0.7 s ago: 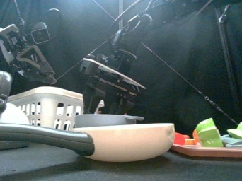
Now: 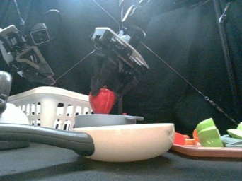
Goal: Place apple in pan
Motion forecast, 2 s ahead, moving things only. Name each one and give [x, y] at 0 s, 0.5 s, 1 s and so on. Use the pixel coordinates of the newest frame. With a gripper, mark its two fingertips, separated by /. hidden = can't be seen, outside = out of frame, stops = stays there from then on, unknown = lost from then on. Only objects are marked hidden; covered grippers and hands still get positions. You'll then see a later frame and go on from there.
red apple: [102, 101] [109, 103] [115, 106] [122, 117] [127, 128]
right gripper: [93, 96]/[115, 102] [105, 98]/[119, 102] [117, 99]/[123, 103] [125, 114]/[128, 115] [130, 128]/[132, 127]

